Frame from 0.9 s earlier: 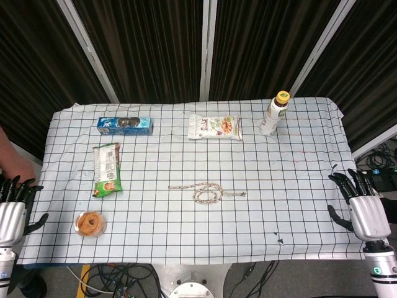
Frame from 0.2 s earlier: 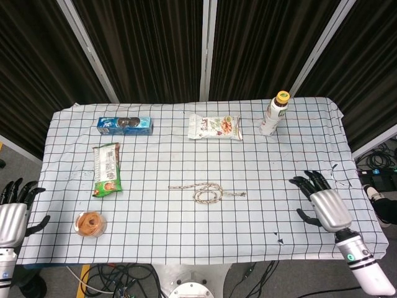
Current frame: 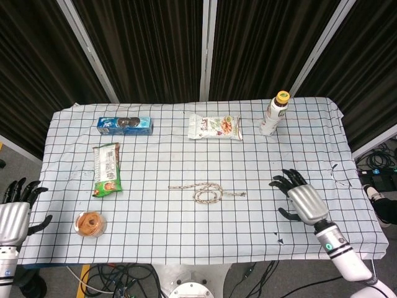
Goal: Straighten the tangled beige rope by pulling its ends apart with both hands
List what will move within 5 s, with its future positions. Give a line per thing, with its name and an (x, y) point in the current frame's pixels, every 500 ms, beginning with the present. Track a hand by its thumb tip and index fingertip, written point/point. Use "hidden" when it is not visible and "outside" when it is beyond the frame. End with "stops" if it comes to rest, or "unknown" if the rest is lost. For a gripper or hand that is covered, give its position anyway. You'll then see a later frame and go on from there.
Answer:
left robot hand: (51, 215)/(47, 189) (56, 214)/(54, 187) (57, 214)/(55, 187) (57, 213)/(55, 187) (73, 203)/(74, 177) (134, 192)/(138, 174) (175, 189)/(180, 179) (182, 190)/(185, 182) (181, 190)/(183, 184) stops
right robot hand: (279, 209)/(269, 184) (240, 196)/(236, 189) (236, 197)/(234, 192) (235, 195)/(233, 192) (239, 189)/(237, 187) (248, 180)/(247, 178) (252, 178)/(250, 176) (252, 179)/(250, 177) (252, 180)/(250, 178) (252, 180)/(250, 178) (255, 179)/(253, 177)

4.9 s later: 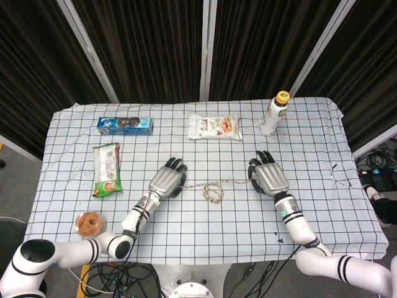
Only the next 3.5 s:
beige rope: (212, 189) (215, 187) (217, 186) (221, 185) (224, 184) (222, 185) stops
left robot hand: (182, 189)/(182, 186) (169, 183)/(170, 179) (141, 186)/(142, 182) (133, 188)/(134, 184) (131, 188)/(132, 184) (130, 188)/(130, 184) (123, 187)/(126, 171) (70, 190)/(67, 168)
right robot hand: (252, 180)/(251, 178) (267, 177)/(264, 174) (297, 179)/(294, 177) (311, 179)/(309, 176) (316, 179)/(314, 177) (314, 182)/(313, 180) (315, 185)/(317, 163) (334, 197)/(338, 167)

